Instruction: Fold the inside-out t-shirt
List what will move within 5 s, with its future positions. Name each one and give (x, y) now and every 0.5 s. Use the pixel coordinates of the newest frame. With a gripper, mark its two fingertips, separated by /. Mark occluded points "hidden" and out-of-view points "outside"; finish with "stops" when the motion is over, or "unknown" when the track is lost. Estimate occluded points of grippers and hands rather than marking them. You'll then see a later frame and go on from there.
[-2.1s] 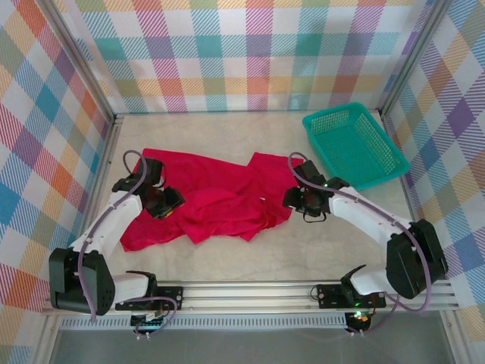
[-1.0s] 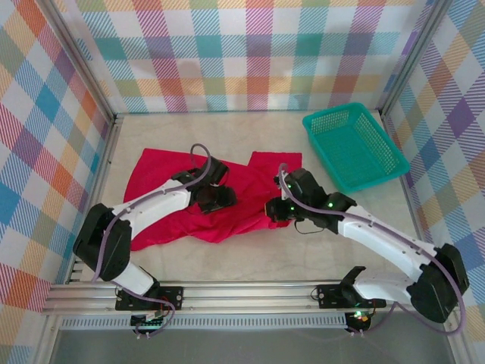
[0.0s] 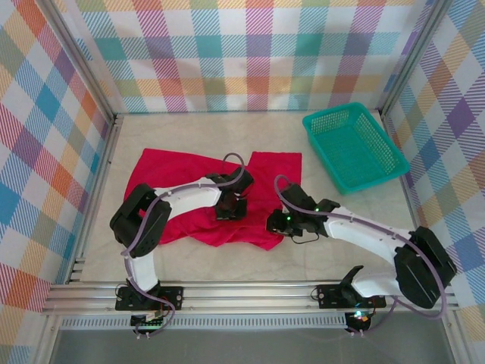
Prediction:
robot's left gripper: (236, 218)/(237, 218) (233, 208)/(241, 208) (248, 218)/(254, 222) (249, 219)/(255, 227) (249, 217)/(256, 225) (251, 222)/(251, 222) (250, 208)/(250, 209) (240, 188)/(241, 188) (234, 181)/(235, 181) (219, 148)/(219, 148) (243, 172)/(243, 173)
robot's right gripper: (269, 227)/(274, 228) (263, 230)/(272, 232) (284, 219)/(291, 222) (287, 221)/(296, 224) (285, 222)/(295, 226) (286, 222)/(294, 226) (277, 222)/(288, 226) (259, 214)/(267, 216) (262, 212)/(266, 213) (277, 174)/(278, 175) (295, 220)/(295, 220)

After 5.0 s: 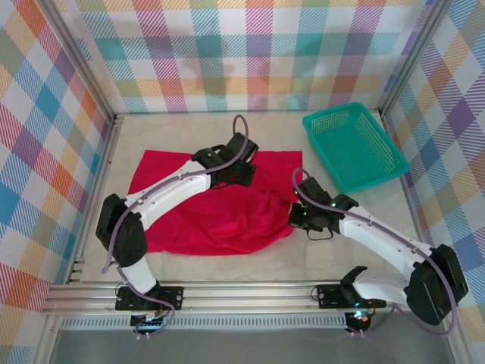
robot's left gripper: (243, 173)/(243, 173) (218, 222)/(241, 229) (237, 197)/(237, 198) (236, 195)/(237, 195) (232, 193)/(233, 193) (230, 172)/(230, 172) (223, 187)/(229, 186) (220, 207)/(231, 207) (240, 211)/(241, 211) (235, 219)/(235, 219) (240, 223)/(240, 223)
robot's right gripper: (294, 220)/(295, 220) (294, 212)/(295, 212) (299, 227)/(300, 227) (268, 225)/(274, 226) (258, 214)/(262, 215) (249, 205)/(249, 205) (249, 233)/(261, 233) (251, 218)/(252, 218) (258, 210)/(259, 210) (296, 218)/(297, 218) (266, 212)/(278, 215)

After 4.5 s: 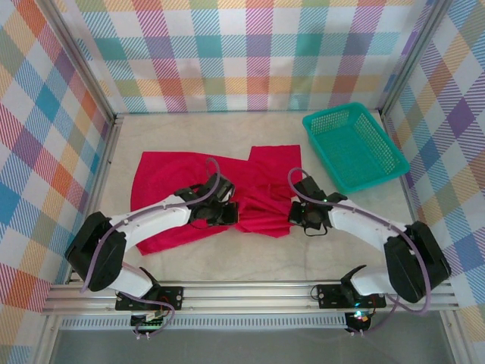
robot's left gripper: (235, 219)/(235, 219) (240, 223)/(240, 223) (236, 223)/(236, 223) (237, 225)/(237, 225) (236, 215)/(243, 216) (242, 210)/(244, 211) (237, 193)/(237, 193) (240, 202)/(241, 202) (235, 210)/(236, 210) (233, 205)/(233, 205) (235, 199)/(235, 199)
robot's right gripper: (296, 218)/(296, 218) (266, 212)/(277, 215) (258, 208)/(259, 208) (275, 233)/(275, 233) (280, 223)/(286, 225) (267, 222)/(277, 225) (265, 219)/(266, 219) (270, 228)/(276, 230) (250, 208)/(258, 210) (247, 204)/(247, 204) (266, 197)/(267, 197)

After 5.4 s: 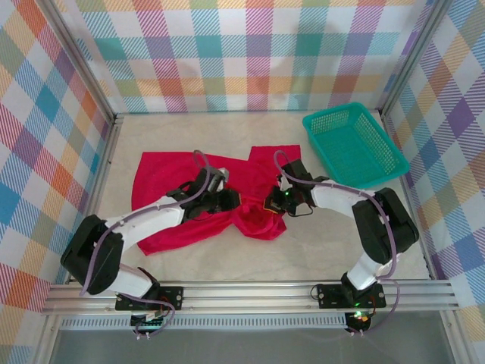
red t-shirt: (211, 194) (211, 194) (211, 194) (211, 194) (211, 194) (211, 194) (212, 195) (221, 194) (229, 191) (232, 186) (235, 176)
robot's left gripper: (233, 201)/(238, 200) (240, 209)/(251, 210) (248, 199)/(248, 199) (234, 181)/(235, 181) (236, 191)/(237, 191) (231, 186)/(231, 186) (229, 182)/(230, 181) (203, 181)/(218, 174) (165, 224)/(178, 214) (186, 184)/(195, 176) (165, 187)/(176, 180)
robot's right gripper: (265, 207)/(266, 207) (263, 201)/(263, 202) (265, 202)/(265, 202) (264, 191)/(272, 194) (252, 207)/(261, 208) (251, 198)/(251, 198) (279, 196)/(280, 196) (309, 178)/(310, 178) (299, 174)/(299, 175) (279, 193)/(279, 193) (285, 170)/(286, 170)

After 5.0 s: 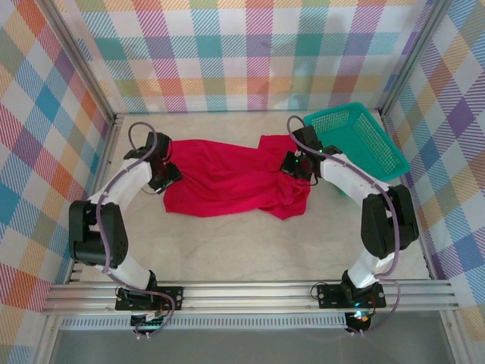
red t-shirt: (235, 176) (234, 176) (234, 176) (235, 174) (226, 114) (223, 154) (228, 170) (236, 184) (235, 199) (233, 200) (228, 202)
robot's left gripper: (166, 187)/(177, 180) (160, 208)/(172, 199) (165, 205)/(170, 201) (162, 185)/(163, 184) (69, 70)/(69, 70) (75, 80)/(76, 80) (53, 85)/(54, 85) (142, 109)/(143, 108) (151, 152)/(167, 140) (172, 189)/(186, 178) (155, 194)/(167, 182)
robot's right gripper: (285, 170)/(286, 170) (287, 175)/(287, 175) (287, 175)/(287, 175) (289, 167)/(289, 168) (355, 74)/(356, 75) (360, 87)/(361, 87) (391, 79)/(392, 79) (315, 78)/(319, 78) (283, 117)/(298, 123) (279, 180)/(293, 186) (281, 186)/(292, 191)

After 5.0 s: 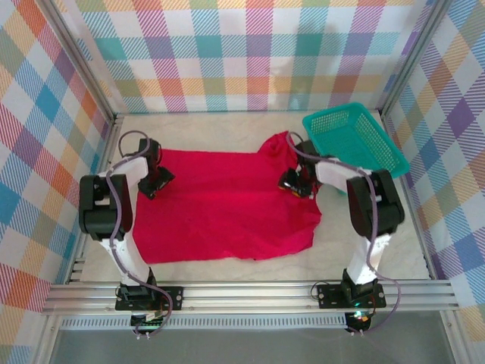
red t-shirt: (228, 202) (229, 210) (230, 217) (230, 215) (231, 212) (229, 209) (226, 194) (227, 177) stops
robot's left gripper: (154, 194)/(167, 182) (152, 201)/(165, 189) (155, 200)/(167, 189) (156, 200)/(168, 189) (157, 198)/(168, 187) (160, 198)/(172, 186) (164, 168)/(175, 157) (152, 179)/(165, 166) (150, 226)/(163, 211) stops
robot's right gripper: (281, 187)/(292, 192) (277, 160)/(287, 165) (272, 157)/(282, 161) (274, 147)/(274, 147) (259, 126)/(267, 131) (275, 164)/(287, 169) (267, 134)/(279, 140) (273, 147)/(285, 154) (301, 225)/(306, 228) (301, 221)/(302, 221) (301, 206)/(302, 207)

